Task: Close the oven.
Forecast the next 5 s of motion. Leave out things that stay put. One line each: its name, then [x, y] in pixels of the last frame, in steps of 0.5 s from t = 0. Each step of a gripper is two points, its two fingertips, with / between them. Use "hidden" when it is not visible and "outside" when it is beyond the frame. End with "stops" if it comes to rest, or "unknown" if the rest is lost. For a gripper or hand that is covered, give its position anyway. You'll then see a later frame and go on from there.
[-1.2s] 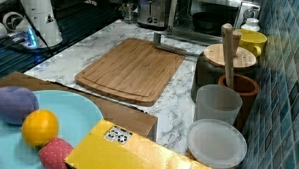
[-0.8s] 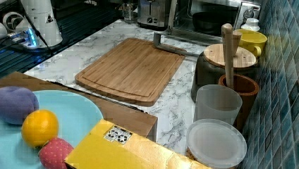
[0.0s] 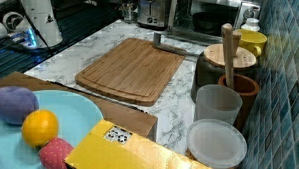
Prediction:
toaster oven glass door: [192, 44] [192, 44] [192, 44] [192, 44] [192, 44] [192, 44] [192, 44] [193, 42] [194, 37] [196, 31] [198, 25]
robot gripper: outside outside outside [153, 40]/[167, 47] [156, 43]/[171, 50] [158, 46]/[175, 52] [160, 46]/[177, 53] [162, 44]/[180, 51] [165, 34]/[183, 41] [169, 24]/[187, 31] [172, 14]/[191, 21]

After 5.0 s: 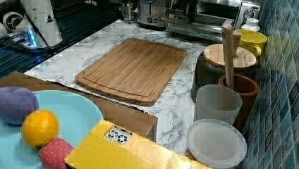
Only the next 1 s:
toaster oven glass door: [198, 25] [200, 22] [202, 18]

